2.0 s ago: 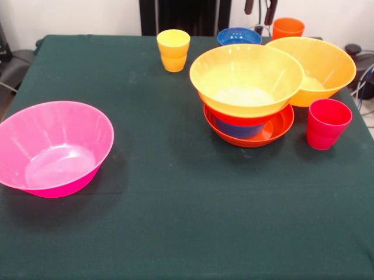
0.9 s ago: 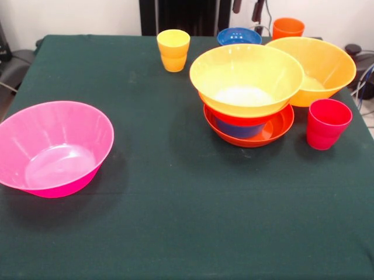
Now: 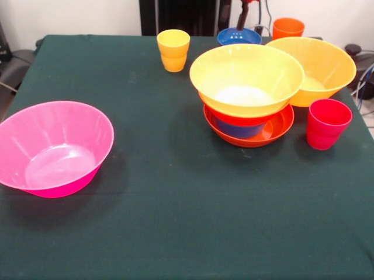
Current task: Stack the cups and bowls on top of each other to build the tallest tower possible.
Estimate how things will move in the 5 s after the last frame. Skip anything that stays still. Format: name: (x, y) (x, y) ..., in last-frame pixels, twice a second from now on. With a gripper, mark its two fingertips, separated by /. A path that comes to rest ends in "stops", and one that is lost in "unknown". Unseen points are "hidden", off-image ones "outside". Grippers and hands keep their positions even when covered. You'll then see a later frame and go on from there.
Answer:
gripper: (239, 27)/(227, 19) (237, 31)/(226, 23) (237, 25)/(226, 17) (238, 13)/(227, 5) (239, 6)/outside (239, 3)/outside (234, 2)/outside (232, 0)/outside (231, 1)/outside (226, 10)/(215, 5) (226, 19)/(213, 15)

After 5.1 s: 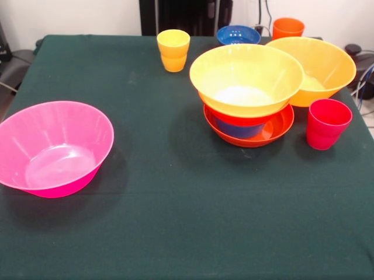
gripper: (226, 21)/(213, 17) (226, 26)/(214, 22) (226, 30)/(214, 26) (226, 39)/(214, 36) (225, 44)/(213, 40) (226, 43)/(214, 39) (230, 39)/(217, 36) (229, 37)/(215, 34) stops

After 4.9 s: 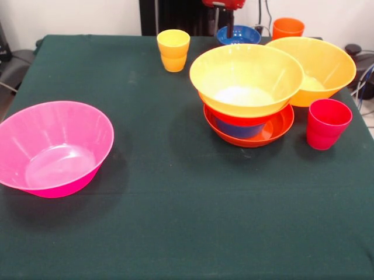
small blue bowl: (238, 40) (238, 40) (238, 40) (237, 39) (236, 38) (236, 38) (236, 33) (235, 23) (237, 9) (238, 1) (241, 0)
gripper: (227, 37)/(214, 34) (226, 39)/(213, 36) (224, 42)/(213, 39) (221, 41)/(220, 40) (221, 40)/(220, 40) (220, 30)/(220, 30) (220, 15)/(220, 15) outside outside outside outside

